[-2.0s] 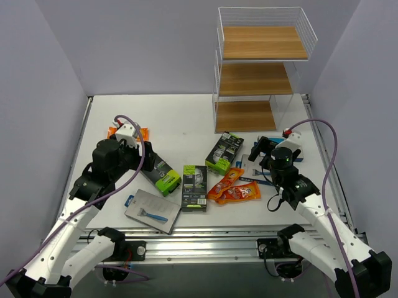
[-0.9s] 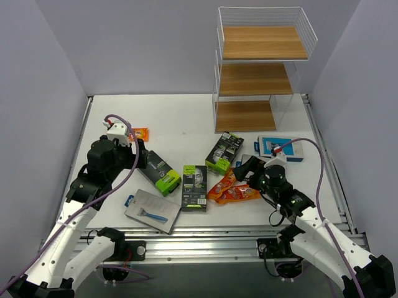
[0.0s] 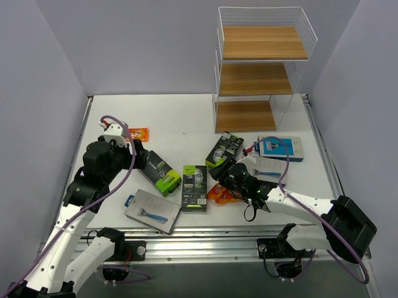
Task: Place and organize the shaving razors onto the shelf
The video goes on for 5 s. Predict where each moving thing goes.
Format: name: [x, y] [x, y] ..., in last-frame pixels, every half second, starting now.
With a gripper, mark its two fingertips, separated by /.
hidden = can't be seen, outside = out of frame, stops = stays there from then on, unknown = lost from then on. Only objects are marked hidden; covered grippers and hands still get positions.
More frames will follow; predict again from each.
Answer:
black and green razor box: [225, 153] [225, 153] [225, 153] [225, 152] [225, 150] [226, 152] [227, 158] [228, 162] [229, 165] [234, 166] [240, 168]
grey pack with blue razor: [262, 171] [262, 171] [262, 171] [262, 171] [262, 171] [262, 171] [262, 171] [262, 171] [264, 171] [270, 174] [278, 181]
robot's left gripper: [126, 148]/[148, 151] [128, 149]/[150, 152] [130, 149]/[152, 153] [133, 150]/[154, 154] [133, 150]/[154, 154] [146, 154]/[165, 155] [183, 162]/[194, 154] [204, 173]/[214, 162] [216, 175]/[224, 162] [224, 176]/[232, 163] [229, 172]/[236, 159]
robot's right gripper: [210, 171]/[215, 175] [214, 176]/[218, 179] [216, 174]/[219, 178] [217, 170]/[219, 173] [219, 170]/[219, 170] [220, 164]/[220, 164] [225, 173]/[225, 173] [229, 175]/[229, 175] [230, 179]/[230, 179] [232, 179]/[232, 179] [233, 181]/[233, 181]

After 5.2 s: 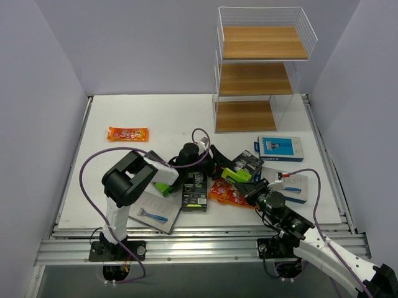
black and green razor box: [243, 169] [233, 161] [223, 154] [210, 157] [198, 160] [195, 159] [193, 157] [191, 153] [188, 151] [186, 154] [180, 152]
robot's left gripper: [231, 173]/[236, 164] [226, 170]/[231, 162] [210, 155]/[216, 148] [190, 155]/[197, 150] [180, 157]/[187, 152] [179, 158]/[186, 154] [178, 160]/[186, 156] [179, 164]/[187, 161] [181, 167]/[188, 163] [184, 175]/[192, 171] [177, 170]/[185, 165]
robot's right gripper: [234, 184]/[234, 184] [232, 184]/[234, 186] [224, 177]/[230, 183] [225, 168]/[226, 169] [221, 170]/[221, 170] [211, 162]/[211, 162] [205, 158]/[205, 158] [202, 154]/[202, 154] [201, 149]/[201, 149] [186, 143]/[186, 143] [187, 141]/[190, 142]

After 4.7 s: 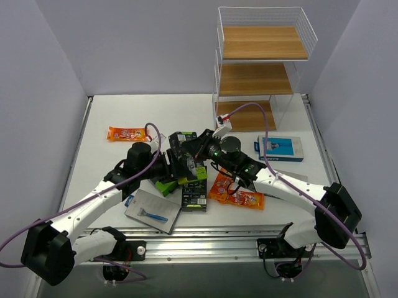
black and green razor box: [187, 158] [176, 143] [168, 122] [167, 122] [168, 122] [169, 125] [170, 126] [172, 127] [173, 127] [175, 127] [176, 128]
robot's left gripper: [183, 176]/[191, 173] [173, 160]/[180, 155] [173, 143]/[177, 138] [174, 142]/[175, 137] [176, 142]/[176, 136] [177, 145]/[177, 140] [178, 146]/[178, 141] [179, 148]/[179, 143] [181, 147]/[180, 142] [183, 148]/[182, 143] [184, 148]/[183, 143]
robot's right gripper: [182, 143]/[183, 144] [195, 143]/[200, 144] [193, 150]/[198, 154] [191, 146]/[195, 152] [186, 145]/[191, 151] [186, 141]/[190, 147] [184, 142]/[188, 147] [184, 142]/[189, 148] [184, 142]/[188, 147] stops

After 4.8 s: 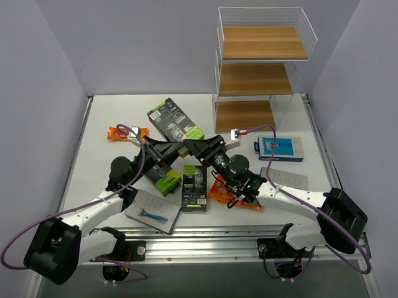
black and green razor box: [175, 127] [177, 129] [181, 135] [190, 139] [196, 140] [208, 123] [226, 92] [243, 61] [271, 51] [282, 46] [286, 41]
robot's left gripper: [184, 148]/[182, 143] [185, 150]/[184, 145] [185, 156]/[187, 151] [181, 155]/[186, 149] [170, 153]/[177, 146] [151, 137]/[165, 134] [140, 139]/[158, 139] [140, 144]/[160, 145] [143, 146]/[164, 149] [145, 147]/[166, 151] [147, 148]/[167, 153]
robot's right gripper: [185, 140]/[189, 144] [187, 142]/[190, 146] [191, 148]/[194, 151] [201, 146]/[204, 150] [205, 148]/[208, 152] [217, 139]/[221, 144] [227, 105]/[231, 110] [253, 69]/[257, 75] [281, 55]/[284, 64] [285, 49]/[286, 58] [291, 44]/[291, 53]

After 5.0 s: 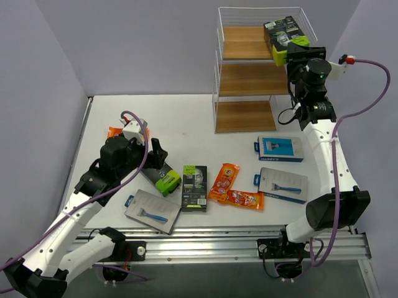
robot's right gripper: [291, 44]/[291, 53] [290, 39]/[290, 48] [290, 37]/[289, 47] [291, 30]/[289, 53] [288, 34]/[287, 59] [290, 35]/[289, 60] [284, 39]/[285, 63] [284, 43]/[285, 66] [285, 50]/[286, 57] [280, 50]/[280, 57] [286, 42]/[286, 49]

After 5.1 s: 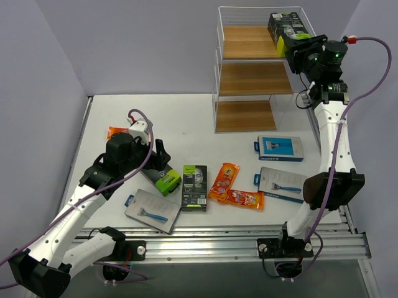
orange razor packet: [224, 182] [224, 182] [224, 182] [224, 182] [224, 182] [224, 182] [224, 182] [224, 182] [228, 177] stops
robot's left gripper: [151, 153]/[170, 157] [150, 152]/[170, 157] [147, 151]/[167, 155] [137, 148]/[159, 150] [130, 148]/[152, 148] [122, 147]/[146, 146] [122, 147]/[145, 146] [122, 147]/[145, 146] [122, 148]/[146, 146] [125, 148]/[148, 148] [128, 149]/[151, 149]
robot's right gripper: [286, 41]/[286, 49] [284, 39]/[285, 49] [289, 46]/[290, 57] [276, 83]/[284, 99] [212, 154]/[224, 157] [186, 184]/[189, 184] [172, 188]/[176, 189] [168, 196]/[174, 198] [179, 193]/[188, 196] [177, 191]/[183, 193] [174, 191]/[178, 193]

